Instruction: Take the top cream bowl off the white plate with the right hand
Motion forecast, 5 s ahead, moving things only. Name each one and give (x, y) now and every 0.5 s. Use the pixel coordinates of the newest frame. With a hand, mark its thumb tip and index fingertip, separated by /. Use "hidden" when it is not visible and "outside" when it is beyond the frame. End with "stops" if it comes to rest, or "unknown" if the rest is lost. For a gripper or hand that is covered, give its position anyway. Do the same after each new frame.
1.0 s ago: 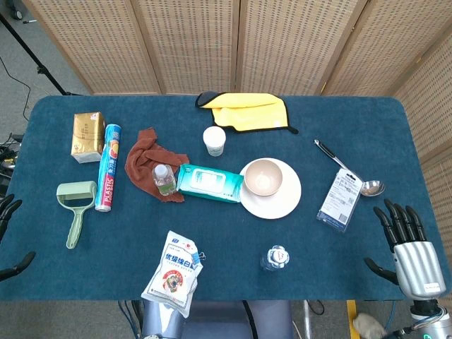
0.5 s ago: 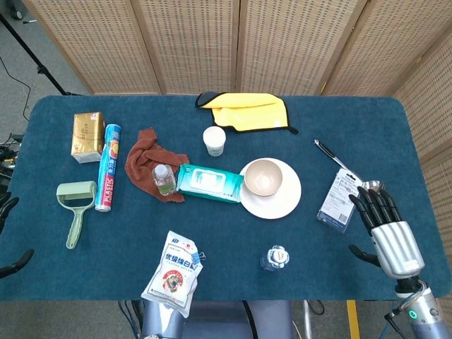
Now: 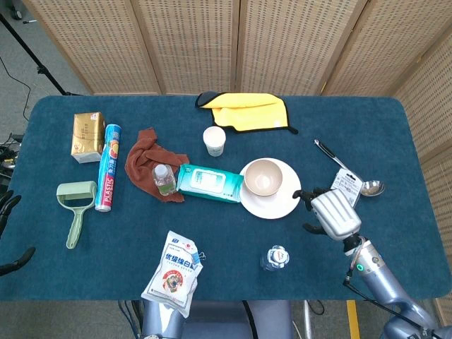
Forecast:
cream bowl: (263, 177) (263, 177) (263, 177) (263, 177) (263, 177) (266, 178) (265, 177) (284, 175) (318, 186) (326, 213) (323, 226)
left robot hand: (35, 248)/(20, 196) (35, 246)/(21, 195) (34, 246)/(20, 194) (35, 245)/(22, 194) (34, 244)/(19, 193) (33, 243)/(18, 192) (33, 243)/(18, 191) (33, 244)/(18, 192) (35, 246)/(22, 194) (39, 246)/(28, 195) (41, 247)/(30, 196)
right robot hand: (304, 225)/(293, 196) (282, 213)/(274, 186) (275, 208)/(269, 185) (272, 201)/(269, 188) (269, 198)/(266, 189) (270, 198)/(269, 193) (266, 197)/(266, 194) (288, 195)/(287, 189) (323, 203)/(321, 194) (330, 228)/(328, 220) (330, 237)/(328, 230)

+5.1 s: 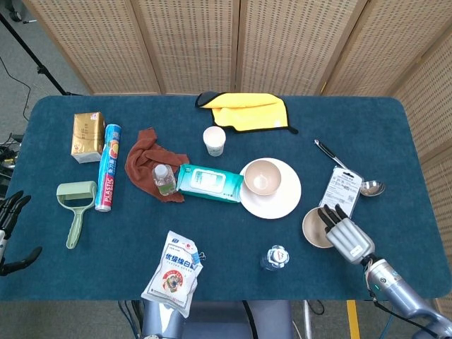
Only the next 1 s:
right robot hand: (330, 238)/(327, 232) (339, 232)/(334, 222) (370, 236)/(357, 202)

